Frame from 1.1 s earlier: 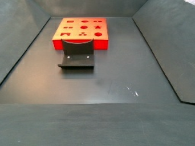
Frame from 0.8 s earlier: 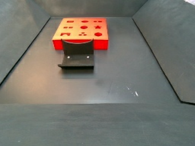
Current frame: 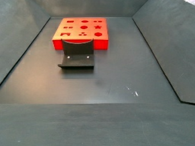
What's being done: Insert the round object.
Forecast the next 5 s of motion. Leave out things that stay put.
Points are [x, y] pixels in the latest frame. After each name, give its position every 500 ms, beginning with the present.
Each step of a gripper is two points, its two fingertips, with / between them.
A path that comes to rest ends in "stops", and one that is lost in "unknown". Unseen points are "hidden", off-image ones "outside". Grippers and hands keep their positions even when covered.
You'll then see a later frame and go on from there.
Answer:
green cylinder peg: hidden [82, 2] [77, 5] [79, 9] [80, 11] [79, 10] [78, 12] [77, 15] [78, 15] [83, 12] [83, 12]
robot gripper: outside outside outside outside [75, 8]/[84, 8] [75, 8]/[84, 8] [74, 9]/[83, 9] [72, 12]/[81, 13] [73, 12]/[82, 12] [78, 10]/[87, 10] [78, 9]/[87, 10]

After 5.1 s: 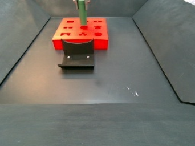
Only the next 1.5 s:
green cylinder peg: [83, 12] [83, 17] [83, 22] [83, 26]
robot gripper: [78, 9]/[87, 10] [78, 15]/[87, 15] [79, 20]/[87, 20] [79, 24]/[87, 24]

